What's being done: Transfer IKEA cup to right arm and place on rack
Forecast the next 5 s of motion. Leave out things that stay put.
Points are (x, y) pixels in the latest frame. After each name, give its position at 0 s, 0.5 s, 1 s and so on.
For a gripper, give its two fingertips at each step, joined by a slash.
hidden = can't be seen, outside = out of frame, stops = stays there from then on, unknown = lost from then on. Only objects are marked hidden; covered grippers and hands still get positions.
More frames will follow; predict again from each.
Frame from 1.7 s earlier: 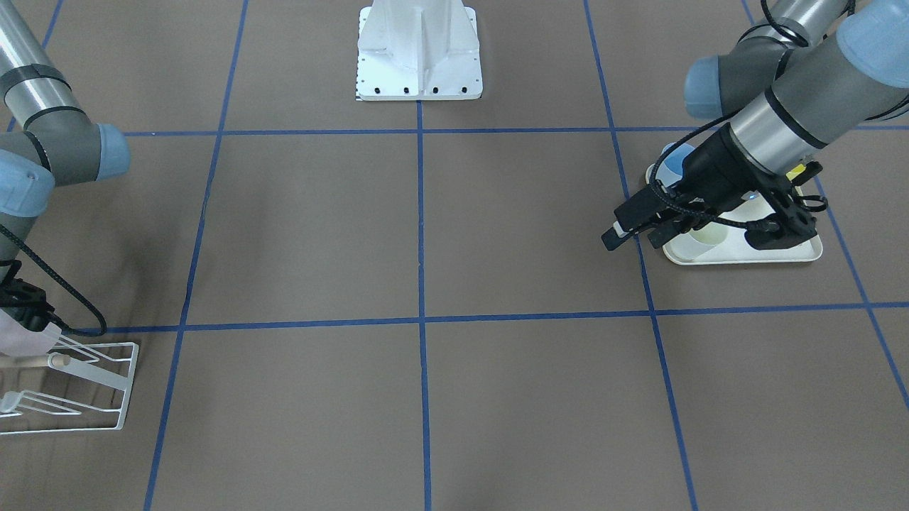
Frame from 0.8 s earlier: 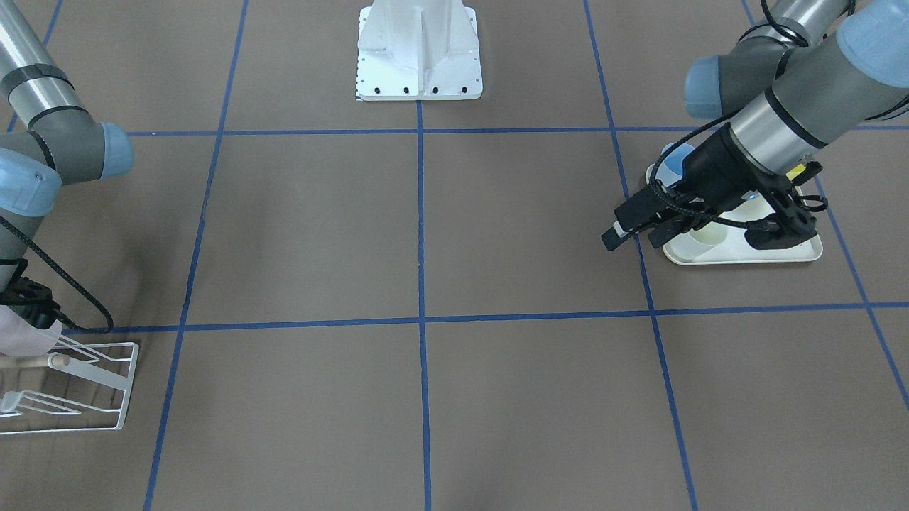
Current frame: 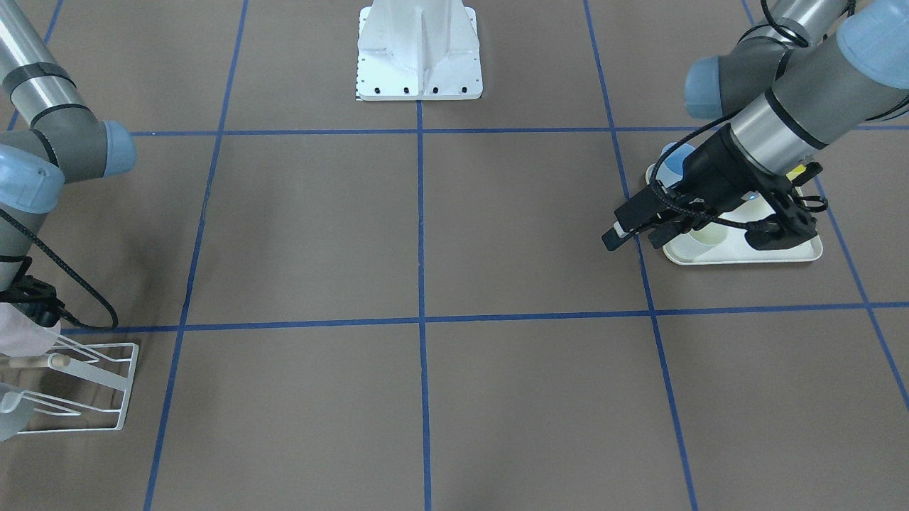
white cup: (700, 231) (700, 231) (700, 231) (700, 231) (700, 231) (700, 231) (698, 230) (696, 228) (706, 226) (689, 228) (626, 230)
robot's left gripper: (650, 244)/(608, 245) (660, 244)/(617, 243) (731, 250)/(686, 242) (795, 231)/(746, 222) (798, 213)/(748, 210) (758, 212)/(712, 212) (732, 223)/(708, 223) (718, 223)/(717, 223) (740, 219)/(739, 219) (723, 229)/(722, 229) (654, 217)/(653, 217)
robot's right gripper: outside outside outside (106, 328)/(41, 365) (205, 276)/(145, 312) (247, 237)/(192, 275) (248, 240)/(192, 277) (251, 240)/(195, 276) (264, 250)/(206, 285) (310, 251)/(256, 287) (362, 247)/(313, 288)

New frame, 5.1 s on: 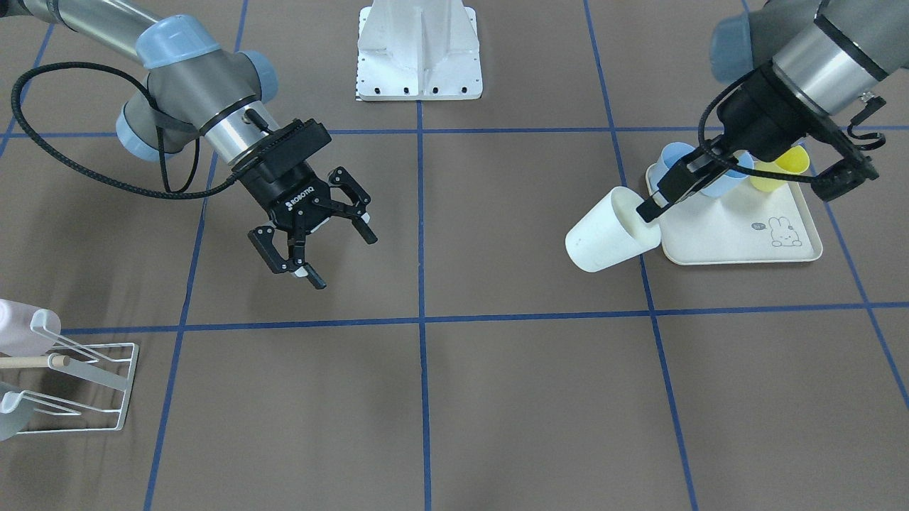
white cup: (612, 230) (552, 209) (492, 189) (461, 177) (456, 173) (454, 172) stops
robot's left gripper: (639, 217)/(638, 217) (555, 196)/(554, 196) (506, 175)/(505, 175) (492, 169)/(491, 169) (487, 167)/(486, 167) stops
robot's right gripper: (373, 241)/(327, 283) (403, 207)/(365, 251) (438, 177)/(407, 220) (450, 170)/(419, 209) (449, 170)/(419, 208) (444, 176)/(414, 213) (446, 174)/(416, 209) (447, 173)/(418, 205) stops

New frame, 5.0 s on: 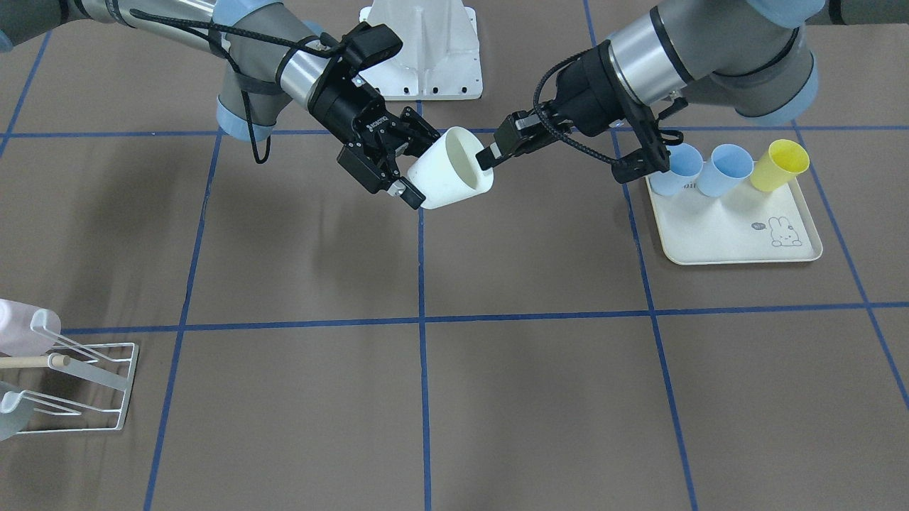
white cup: (449, 169) (446, 172) (443, 175) (416, 194) (367, 230) (297, 259) (182, 277) (67, 294) (43, 299) (38, 301) (32, 303)
robot's left gripper: (482, 164)/(481, 165) (481, 164)/(481, 164) (492, 161)/(473, 163) (521, 166)/(484, 166) (582, 205)/(547, 204) (618, 229)/(584, 230) stops
robot's right gripper: (449, 176)/(420, 202) (444, 182)/(417, 205) (439, 188)/(414, 207) (429, 199)/(404, 218) (377, 234)/(349, 252) (277, 257)/(249, 274) (132, 288)/(120, 306) (4, 284)/(21, 302) outside outside outside/(5, 311)

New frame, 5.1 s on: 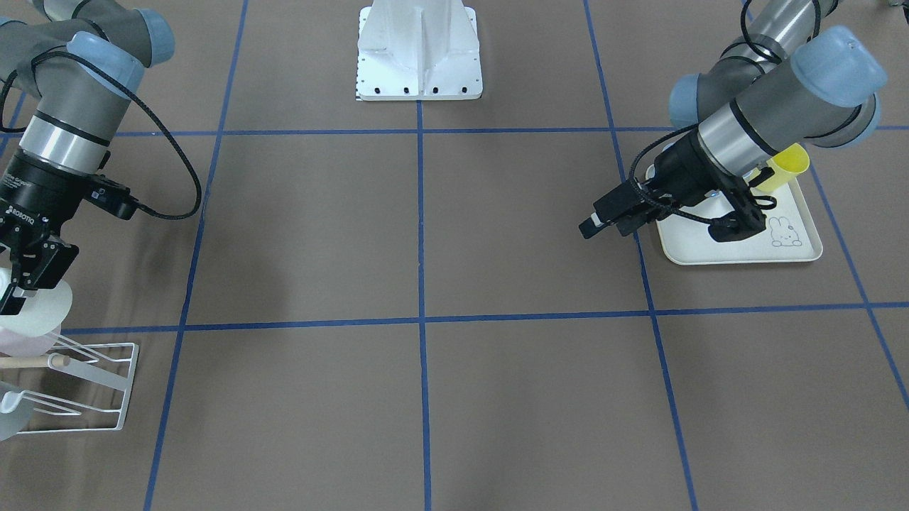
white cup: (31, 304) (33, 308) (35, 311) (37, 314) (64, 326) stops
robot's left gripper: (618, 232)/(583, 233) (618, 232)/(584, 233) (618, 232)/(583, 234) (617, 232)/(583, 233) (618, 233)/(583, 234) (619, 232)/(584, 234) (652, 240)/(617, 237) (709, 241)/(672, 235) (756, 224)/(714, 217) (821, 183)/(776, 174) (855, 156)/(809, 150)
robot's right gripper: outside/(6, 312) outside/(11, 316) outside/(14, 318) outside/(19, 322) outside/(31, 322) outside/(42, 322) (69, 287)/(69, 314) (168, 270)/(118, 295) (238, 252)/(176, 277) (274, 239)/(216, 265) (293, 230)/(238, 257)

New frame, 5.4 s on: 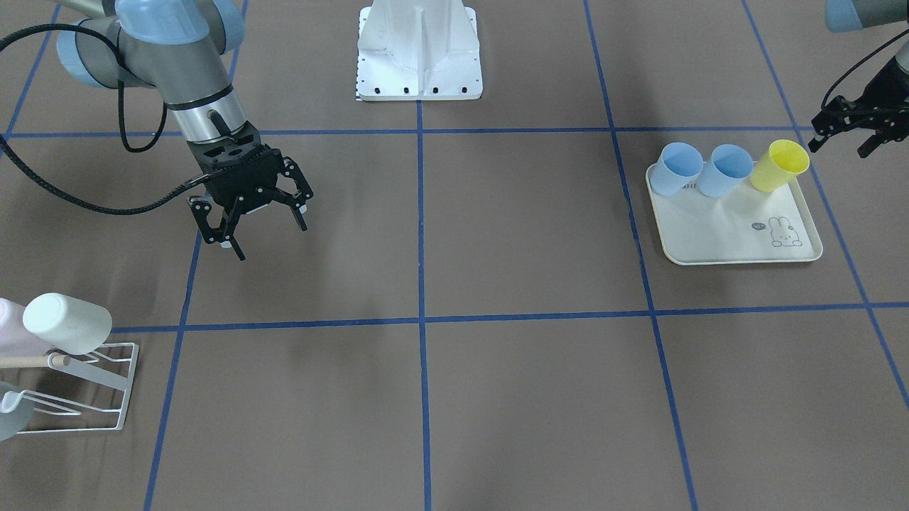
yellow cup: (778, 166) (778, 166) (778, 166) (778, 166) (776, 165) (774, 165) (774, 166) (798, 206) (757, 218) (660, 203) (563, 189)
robot's left gripper: (854, 156)/(810, 152) (847, 157)/(807, 153) (835, 165)/(804, 161) (816, 168)/(799, 165) (808, 165)/(792, 162) (801, 164)/(797, 164) (801, 166)/(800, 166) (840, 199)/(839, 199) (824, 229)/(824, 229) (751, 221)/(751, 222) (602, 186)/(601, 187)
robot's right gripper: (310, 227)/(255, 254) (313, 226)/(258, 252) (314, 226)/(259, 252) (315, 225)/(260, 251) (317, 225)/(262, 251) (319, 224)/(264, 250) (329, 221)/(274, 248) (342, 231)/(284, 258) (368, 266)/(311, 300) (398, 257)/(348, 295) (451, 211)/(414, 250)

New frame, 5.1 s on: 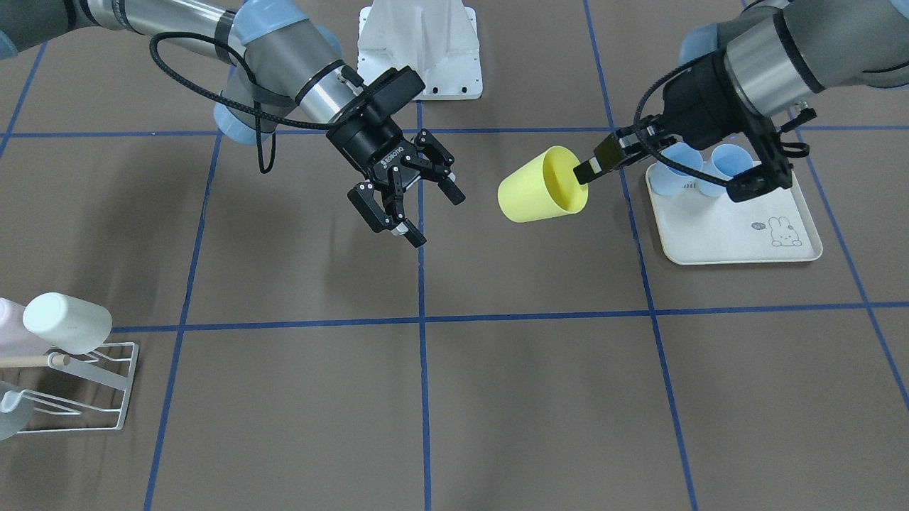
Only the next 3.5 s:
yellow cup: (543, 186) (519, 174) (503, 166) (492, 162) (483, 157) (481, 157) (478, 157) (471, 163)
robot's left gripper: (583, 179)/(582, 180) (553, 165)/(552, 165) (537, 160)/(536, 160) (526, 156)/(525, 156) (519, 153)/(518, 153) (515, 152)/(514, 152) (513, 151)/(513, 151) (515, 148)/(504, 148)
robot's right gripper: (456, 205)/(419, 244) (466, 184)/(432, 224) (473, 174)/(443, 213) (480, 166)/(450, 205) (482, 165)/(454, 201) (483, 167)/(459, 199) (482, 167)/(460, 198) (472, 178)/(451, 205)

